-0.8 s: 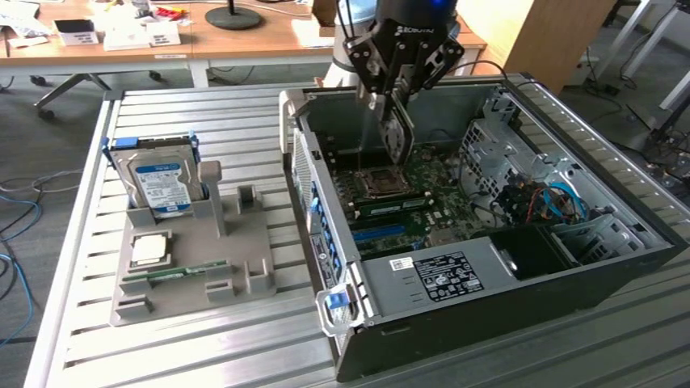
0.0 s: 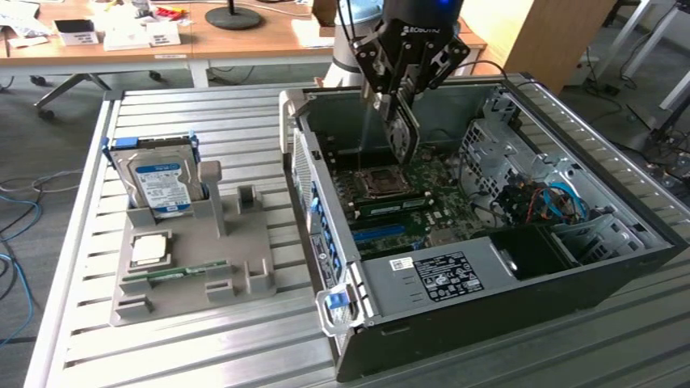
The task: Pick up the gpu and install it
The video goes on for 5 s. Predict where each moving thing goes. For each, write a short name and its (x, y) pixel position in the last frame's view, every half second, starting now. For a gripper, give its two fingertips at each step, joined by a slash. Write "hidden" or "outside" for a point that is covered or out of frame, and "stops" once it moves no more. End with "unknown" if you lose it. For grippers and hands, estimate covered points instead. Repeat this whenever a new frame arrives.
graphics card with fan: (397, 120) (407, 118) (418, 117) (428, 116) (437, 115) (447, 115) (457, 114) (466, 113) (476, 113) (484, 112) (490, 111)
gripper: (400, 114)/(387, 115) (408, 114)/(395, 115) (421, 112)/(409, 113) (431, 112)/(419, 112) (440, 111)/(428, 112) (451, 110)/(439, 111) (461, 109)/(449, 110) (471, 108)/(459, 109) (480, 107)/(469, 108) (489, 107)/(478, 107) (495, 106)/(484, 107)

